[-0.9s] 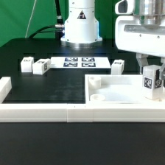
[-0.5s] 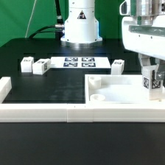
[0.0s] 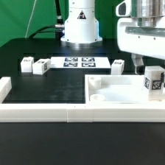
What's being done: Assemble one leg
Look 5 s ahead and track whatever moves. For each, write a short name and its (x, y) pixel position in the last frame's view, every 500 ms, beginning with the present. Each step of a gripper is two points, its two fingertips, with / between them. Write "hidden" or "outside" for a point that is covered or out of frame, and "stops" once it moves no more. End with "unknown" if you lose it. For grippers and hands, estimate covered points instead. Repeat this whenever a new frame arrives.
gripper: (143, 74)/(164, 81) (138, 76)/outside (136, 78)/outside (136, 79)/outside (144, 78)/(157, 77) (143, 79)/(158, 79) (147, 78)/(160, 79) (152, 77)/(159, 80) (154, 77)/(158, 80) (146, 74)/outside (139, 76)/outside

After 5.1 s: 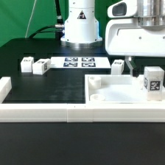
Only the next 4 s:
white table leg with tags: (154, 84) (154, 84) (154, 84) (153, 84) (152, 83) (153, 83) (152, 82) (149, 82) (147, 82)
white square tabletop: (124, 91) (124, 91) (124, 91) (123, 91) (124, 91) (124, 90) (123, 89) (121, 89) (120, 89)
gripper: (138, 77)/outside (137, 78)/outside (139, 78)/outside (145, 78)/(160, 78) (146, 77)/(159, 78) (150, 76)/(157, 78) (154, 75)/(156, 78) (153, 75)/(151, 79) (152, 74)/(151, 81)

